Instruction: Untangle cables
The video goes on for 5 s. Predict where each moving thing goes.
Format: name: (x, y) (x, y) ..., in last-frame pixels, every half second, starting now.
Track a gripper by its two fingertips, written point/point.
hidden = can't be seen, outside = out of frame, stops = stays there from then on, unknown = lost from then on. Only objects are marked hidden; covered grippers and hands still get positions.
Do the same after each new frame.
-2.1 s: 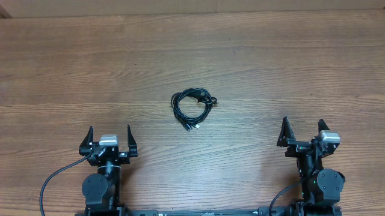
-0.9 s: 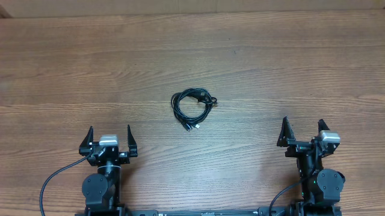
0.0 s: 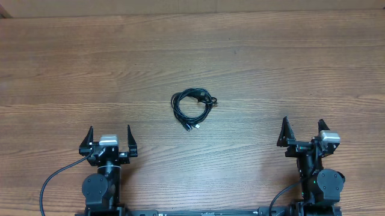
robot's left gripper: (93, 128)/(127, 127) (93, 128)/(127, 127) (95, 128)/(129, 128) (97, 126)/(130, 126) (103, 122)/(133, 125) (109, 121)/(139, 125) (111, 121)/(140, 125) (112, 119)/(141, 123) (114, 116)/(143, 121) (127, 114)/(154, 120) (135, 115)/(160, 121)

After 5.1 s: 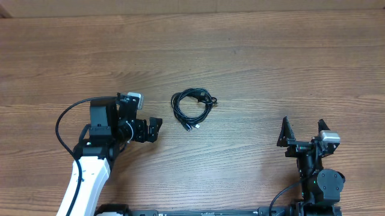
coiled black cable bundle: (193, 107) (193, 107) (193, 107) (193, 107) (193, 107) (193, 107) (193, 107) (193, 107) (192, 109) (184, 116) (181, 118)
robot's left gripper: (136, 116)/(161, 121) (144, 121)/(170, 121) (151, 126)/(177, 123) (153, 115)/(181, 111) (153, 118)/(180, 112) (156, 122)/(182, 115) (158, 119)/(184, 112) (155, 122)/(181, 115) (152, 125)/(178, 118) (139, 134)/(166, 128) (140, 123)/(167, 116)

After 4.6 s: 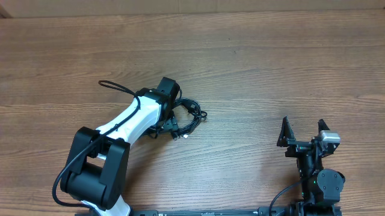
robot's left gripper: (138, 133)/(164, 128) (142, 121)/(169, 114) (148, 120)/(174, 110) (153, 125)/(175, 117) (154, 129)/(180, 120) (160, 131)/(185, 121) (158, 139)/(182, 125) (158, 140)/(180, 124) (157, 142)/(180, 126) (163, 138)/(174, 130) (165, 125)/(170, 123)

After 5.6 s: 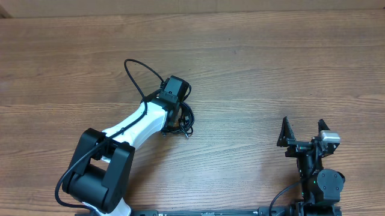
coiled black cable bundle: (176, 118) (178, 119) (187, 122) (194, 126) (182, 111) (186, 107) (194, 107) (202, 112) (209, 120) (212, 126) (206, 130)
robot's left gripper: (152, 107)/(161, 111) (151, 110)/(176, 119) (165, 121)/(191, 126) (173, 130)/(180, 130) (163, 105)/(163, 105) (169, 92)/(169, 92) (180, 95)/(180, 95) (195, 90)/(195, 90) (208, 104)/(208, 104) (201, 112)/(201, 112) (193, 117)/(193, 117)
robot's right gripper: (286, 119)/(319, 120) (286, 119)/(319, 120) (286, 119)/(319, 120) (286, 119)/(319, 120) (286, 119)/(319, 120) (286, 119)/(319, 120) (286, 119)/(319, 120) (286, 119)/(319, 120) (286, 119)/(319, 120) (261, 131)/(286, 120) (252, 144)/(273, 129)

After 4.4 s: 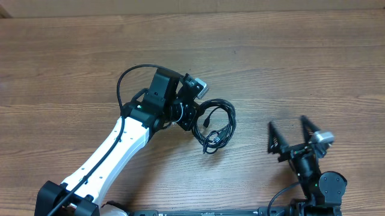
coiled black cable bundle: (214, 125) (208, 129) (203, 133) (199, 140) (198, 142) (201, 139) (202, 138) (202, 139) (202, 139) (202, 138) (203, 135)
robot's left gripper: (202, 111)/(202, 112) (194, 117)/(194, 117) (190, 120)/(190, 120) (186, 127)/(186, 127) (187, 128)/(187, 128) (190, 124)/(190, 124) (191, 123)/(191, 123) (190, 126)/(190, 126) (189, 125)/(190, 125) stops
robot's right gripper: (268, 125)/(295, 117) (255, 144)/(276, 127) (239, 143)/(258, 128) (212, 150)/(228, 129) (208, 141)/(226, 119) (211, 141)/(223, 127) (213, 138)/(224, 127) (212, 132)/(226, 118) (219, 126)/(220, 125) (220, 126)/(220, 126) (217, 133)/(226, 123)

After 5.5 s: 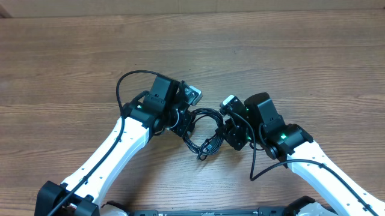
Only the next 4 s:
coiled black cable bundle: (203, 133) (203, 132) (203, 132) (200, 125) (200, 119) (202, 120) (203, 122) (205, 123) (206, 125)
robot's left gripper: (191, 119)/(191, 119) (192, 118)/(192, 119) (190, 117)/(190, 117) (184, 114)/(184, 114) (179, 111)/(179, 111) (178, 111)/(178, 111) (186, 112)/(187, 112) (191, 114)/(191, 114) (193, 114)/(193, 114)
robot's right gripper: (218, 132)/(226, 125) (222, 128)/(222, 128) (222, 127)/(222, 127) (219, 122)/(219, 122) (232, 115)/(232, 115) (223, 116)/(247, 113) (217, 124)/(229, 116) (218, 123)/(227, 117) (220, 122)/(225, 118)

